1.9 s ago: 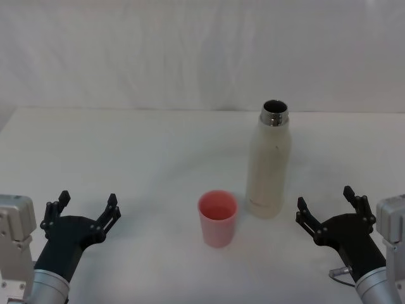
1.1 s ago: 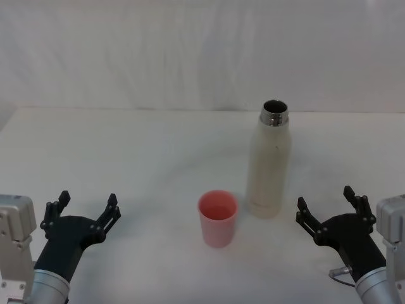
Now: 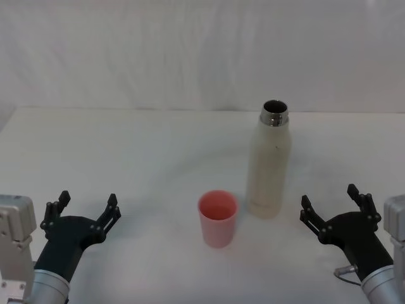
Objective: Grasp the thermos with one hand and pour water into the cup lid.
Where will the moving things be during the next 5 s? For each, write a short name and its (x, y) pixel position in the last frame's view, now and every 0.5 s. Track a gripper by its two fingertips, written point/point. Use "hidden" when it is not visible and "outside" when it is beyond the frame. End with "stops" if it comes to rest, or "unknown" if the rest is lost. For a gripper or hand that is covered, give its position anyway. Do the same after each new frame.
robot's right gripper: (307, 198)/(351, 189) (300, 190)/(342, 179) (284, 188)/(324, 175) (275, 186)/(313, 172) (270, 184)/(308, 171) (267, 180)/(304, 167) (261, 175)/(298, 162) (257, 171)/(294, 158) (253, 168)/(290, 155) (250, 166)/(286, 153) (249, 166)/(286, 153)

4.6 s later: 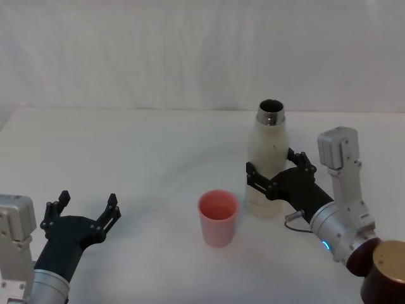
cream thermos with steel neck: (267, 161) (268, 161) (268, 161) (275, 160) (281, 158) (287, 156) (290, 161) (286, 171) (287, 175) (289, 179) (292, 181)
robot's right gripper: (249, 166)/(286, 153) (249, 165)/(286, 153) (251, 165)/(286, 153) (251, 165)/(286, 153) (256, 162)/(292, 150) (268, 161)/(305, 144) (270, 174)/(304, 148) (266, 189)/(294, 156) (271, 192)/(294, 157) (275, 196)/(295, 159) (279, 200)/(295, 163)

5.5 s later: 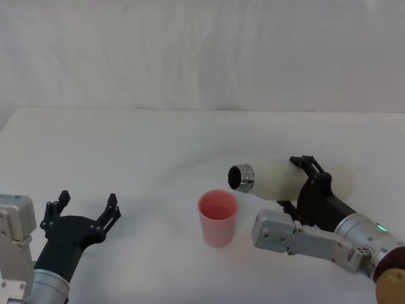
robot's right gripper: (280, 200)/(294, 163) (280, 201)/(292, 164) (282, 201)/(292, 164) (281, 201)/(290, 164) (280, 201)/(288, 164) (279, 201)/(286, 164) (280, 201)/(285, 164) (281, 201)/(286, 164) (281, 200)/(285, 163) stops

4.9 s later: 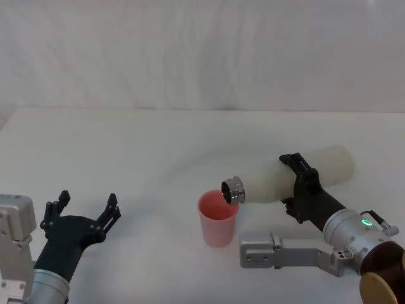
robot's right gripper: (281, 197)/(284, 161) (281, 195)/(283, 158) (281, 194)/(282, 158) (282, 193)/(282, 157) (282, 194)/(282, 158) (283, 192)/(282, 157) (284, 192)/(283, 157) (284, 192)/(283, 156) (284, 193)/(283, 157) (284, 193)/(283, 157) (284, 191)/(290, 155)

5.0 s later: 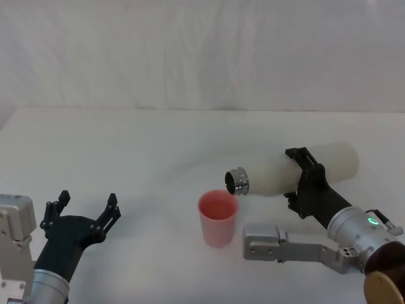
cream thermos with steel neck: (295, 170) (305, 162) (315, 155) (306, 157) (298, 160) (285, 160) (276, 162) (273, 165) (274, 167) stops
robot's right gripper: (284, 191)/(290, 155) (286, 183)/(306, 147) (295, 166)/(331, 138) (284, 165)/(322, 144) (278, 166)/(315, 151) (267, 164)/(302, 151) (257, 165)/(292, 153) (255, 169)/(289, 157) (256, 171)/(290, 158) (256, 173)/(290, 160) (255, 174)/(289, 160)

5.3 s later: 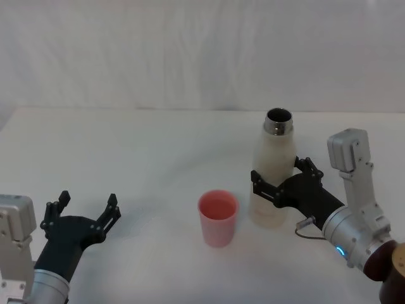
robot's right gripper: (254, 174)/(290, 160) (254, 174)/(290, 160) (257, 175)/(292, 160) (261, 176)/(297, 163) (259, 179)/(295, 165) (267, 182)/(303, 167) (272, 188)/(308, 173) (285, 200)/(323, 185) (279, 213)/(318, 196) (268, 211)/(307, 195) (264, 213)/(303, 197)

